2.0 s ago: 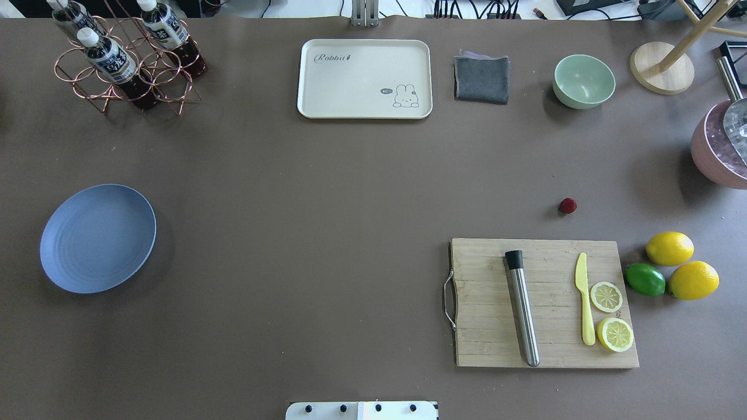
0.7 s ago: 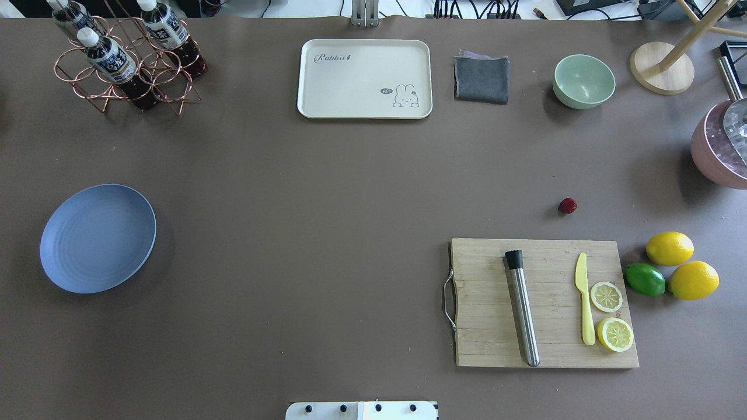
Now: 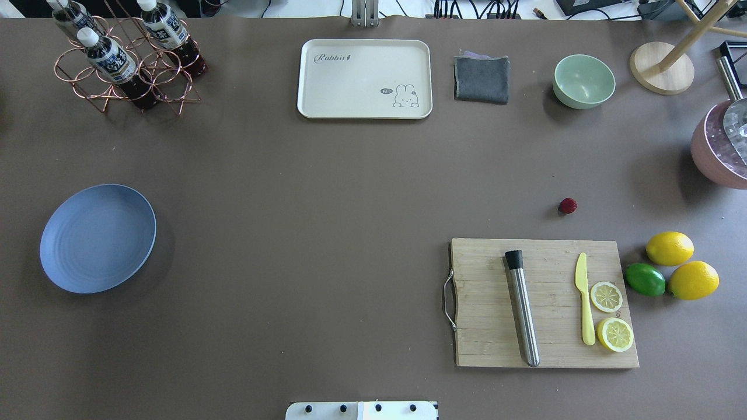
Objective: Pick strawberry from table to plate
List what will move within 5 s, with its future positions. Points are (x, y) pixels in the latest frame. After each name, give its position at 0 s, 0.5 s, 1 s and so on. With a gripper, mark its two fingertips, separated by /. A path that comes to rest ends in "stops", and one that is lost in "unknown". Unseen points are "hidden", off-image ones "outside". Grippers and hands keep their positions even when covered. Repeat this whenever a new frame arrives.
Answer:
blue plate: (98, 238) (98, 238) (98, 238) (98, 238) (98, 238) (109, 233) (130, 223) (152, 213) (222, 193) (345, 196) (357, 200)
robot's left gripper: outside outside outside outside/(28, 188) (34, 203)/(65, 212) (48, 212)/(73, 221) (68, 220)/(72, 221) (105, 200)/(107, 200) (212, 177)/(214, 177) (296, 189)/(298, 188) (314, 195)/(318, 195)

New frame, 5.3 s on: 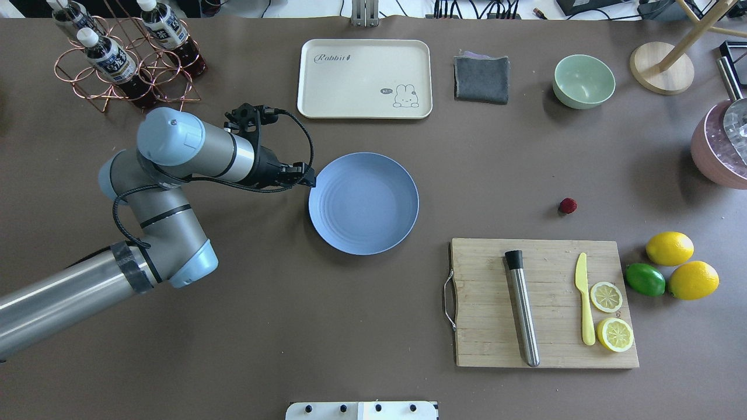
red strawberry: (567, 207) (567, 207) (567, 207) (567, 207) (567, 207) (567, 207) (567, 207) (567, 207) (567, 207) (553, 199) (515, 189)
robot's left gripper: (291, 184)/(312, 183) (182, 142)/(214, 145) (35, 106)/(66, 122) outside outside outside outside outside outside outside outside
robot's right gripper: outside (725, 156)/outside (643, 154)/(689, 159) (583, 168)/(628, 174) (560, 185)/(603, 186) (553, 194)/(595, 194) (551, 203)/(588, 204) (549, 207)/(582, 208) (554, 211)/(574, 211) (545, 205)/(559, 205) (504, 191)/(518, 194)

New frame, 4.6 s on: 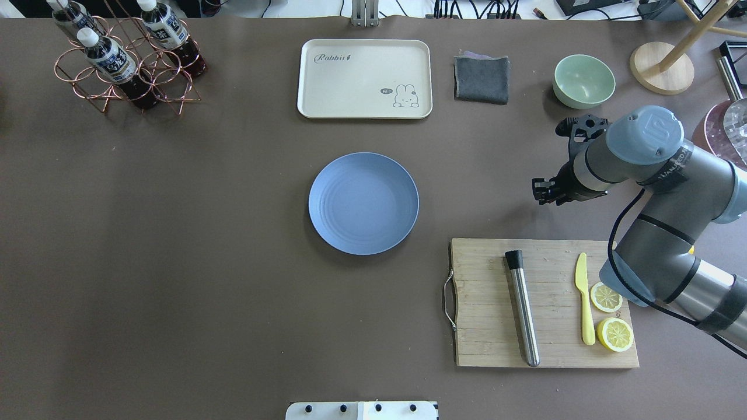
red strawberry: (550, 197) (499, 188) (426, 189) hidden hidden hidden (365, 201) stops
robot's right gripper: (538, 201)/(552, 201) (489, 191)/(503, 194) (415, 190)/(429, 196) (370, 194)/(383, 200) (357, 200)/(370, 206) (351, 203)/(375, 215) (356, 185)/(394, 204) (428, 153)/(470, 166) (534, 124)/(581, 126) (656, 134)/(706, 131) outside

